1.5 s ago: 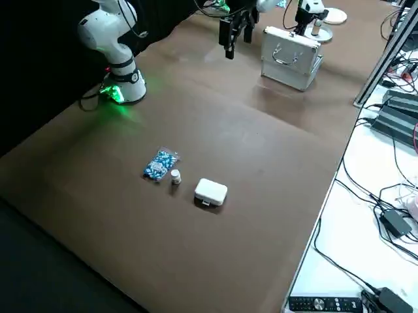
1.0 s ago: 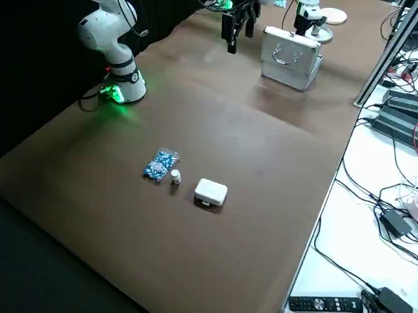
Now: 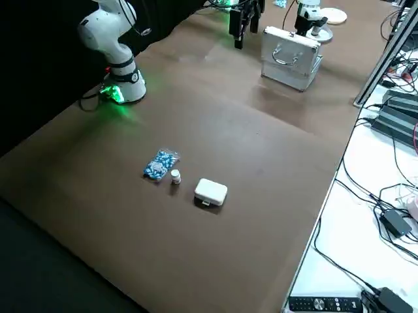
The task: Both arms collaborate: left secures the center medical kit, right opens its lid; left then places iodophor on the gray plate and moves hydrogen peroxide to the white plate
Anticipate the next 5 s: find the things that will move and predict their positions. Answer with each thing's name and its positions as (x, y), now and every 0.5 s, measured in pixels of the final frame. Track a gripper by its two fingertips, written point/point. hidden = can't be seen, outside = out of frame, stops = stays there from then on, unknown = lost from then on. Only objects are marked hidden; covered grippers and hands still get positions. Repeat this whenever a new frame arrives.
white hydrogen peroxide bottle: hidden hidden hidden hidden hidden hidden (316, 31) (322, 22) hidden hidden hidden
left gripper: (238, 48)/(254, 32) (240, 45)/(255, 30) (241, 43)/(257, 27) (241, 43)/(257, 27) stops
right gripper: (295, 47)/(309, 52) (295, 47)/(309, 52) (295, 48)/(309, 52) (295, 48)/(308, 52) (297, 46)/(308, 49) (302, 39)/(313, 37) (307, 31)/(318, 26) (314, 18)/(325, 12) outside outside outside

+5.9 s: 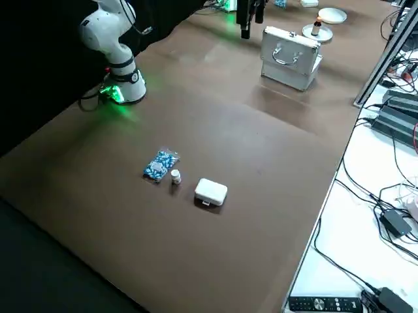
left gripper: (246, 38)/(259, 23) (239, 39)/(253, 23) (237, 39)/(251, 23) (238, 38)/(251, 22) stops
right gripper: outside outside outside outside outside outside outside outside (344, 1)/(333, 0) (340, 3)/(336, 0) (336, 4)/(338, 0)

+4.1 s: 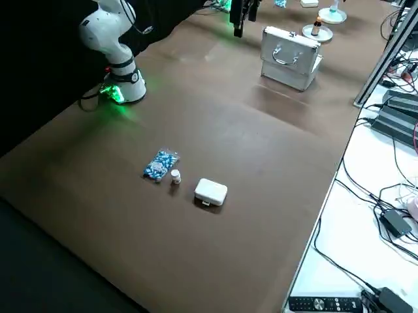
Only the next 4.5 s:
right gripper: (344, 1)/(333, 0) (340, 3)/(336, 0) (335, 5)/(339, 0) (332, 6)/(341, 0) outside outside outside outside outside outside

